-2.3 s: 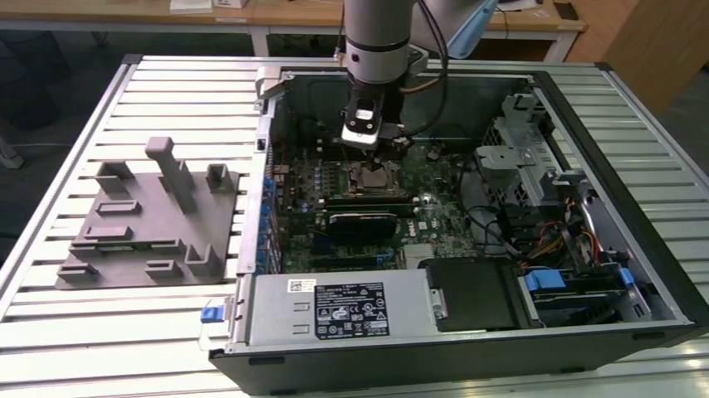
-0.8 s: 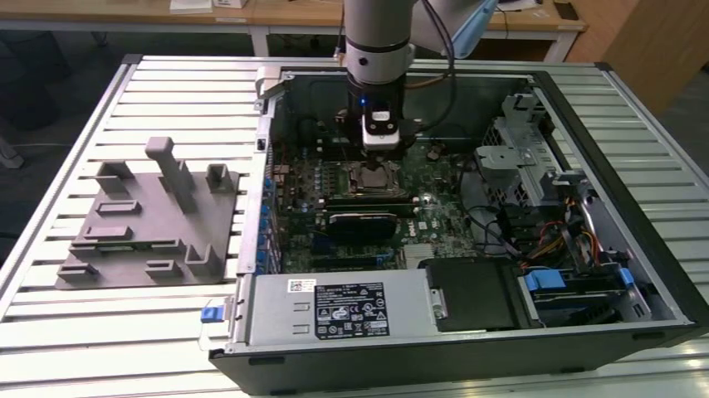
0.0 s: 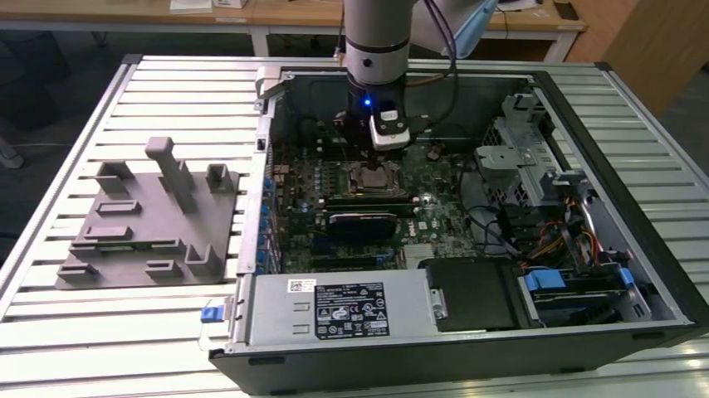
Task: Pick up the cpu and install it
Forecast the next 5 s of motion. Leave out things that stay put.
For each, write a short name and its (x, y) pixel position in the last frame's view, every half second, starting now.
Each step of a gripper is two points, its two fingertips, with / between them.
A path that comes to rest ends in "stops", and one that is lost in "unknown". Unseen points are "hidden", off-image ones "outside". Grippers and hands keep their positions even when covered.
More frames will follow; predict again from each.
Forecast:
gripper: (374, 167)/(374, 167) (374, 167)/(374, 167) (374, 167)/(374, 167) (374, 168)/(373, 168) (373, 169)/(373, 169) (373, 171)/(372, 171) (370, 172)/(370, 172) (367, 173)/(366, 173) (363, 175)/(363, 175) stops

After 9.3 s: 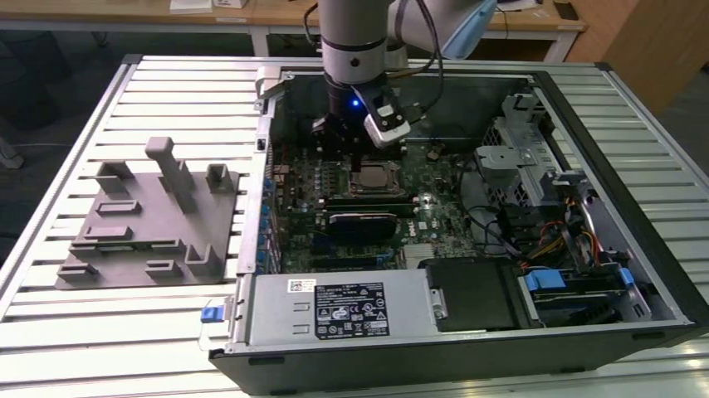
gripper: (357, 169)/(356, 169) (358, 162)/(357, 162) (358, 158)/(358, 158) (358, 158)/(358, 158) (363, 158)/(363, 158) (371, 158)/(370, 158) stops

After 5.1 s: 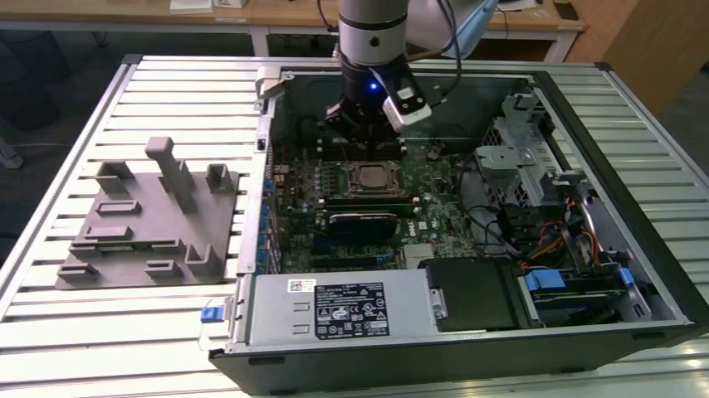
gripper: (371, 158)/(371, 158) (362, 158)/(361, 158) (353, 158)/(353, 158) (346, 159)/(346, 159) (340, 159)/(340, 159) (336, 158)/(336, 158) (335, 157)/(335, 157) (332, 157)/(331, 157) (330, 157)/(330, 157) (330, 155)/(330, 155) (330, 151)/(330, 151)

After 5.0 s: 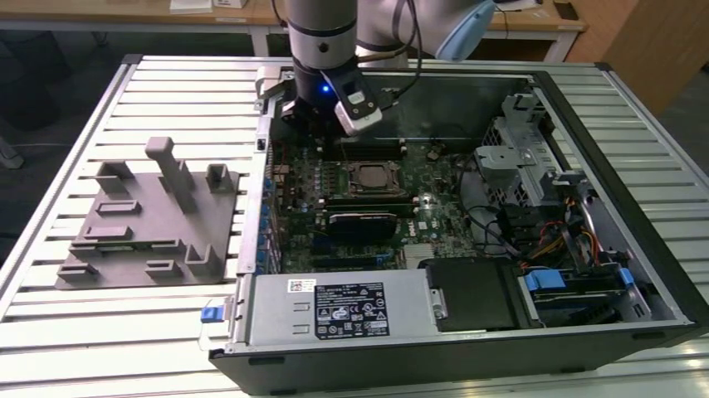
metal CPU socket lever: (343, 149) (343, 149) (343, 149) (344, 149) (347, 149) (353, 149) (362, 152) stops
gripper: (330, 151)/(330, 151) (329, 145)/(329, 145) (329, 139)/(329, 139) (331, 137)/(331, 137) (340, 137)/(340, 137) (350, 137)/(350, 137) (352, 137)/(351, 137) (352, 139)/(352, 139) (355, 141)/(355, 141) (359, 142)/(359, 142) (362, 144)/(362, 144)

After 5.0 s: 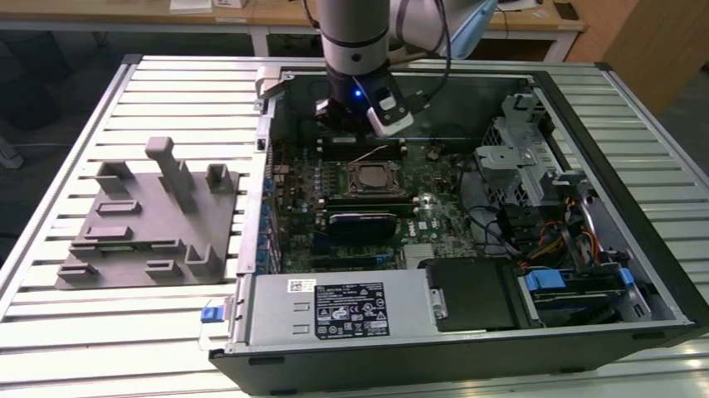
gripper: (362, 144)/(362, 144) (364, 147)/(363, 147) (366, 148)/(366, 148) (369, 149)/(369, 149) (372, 150)/(371, 150) stops

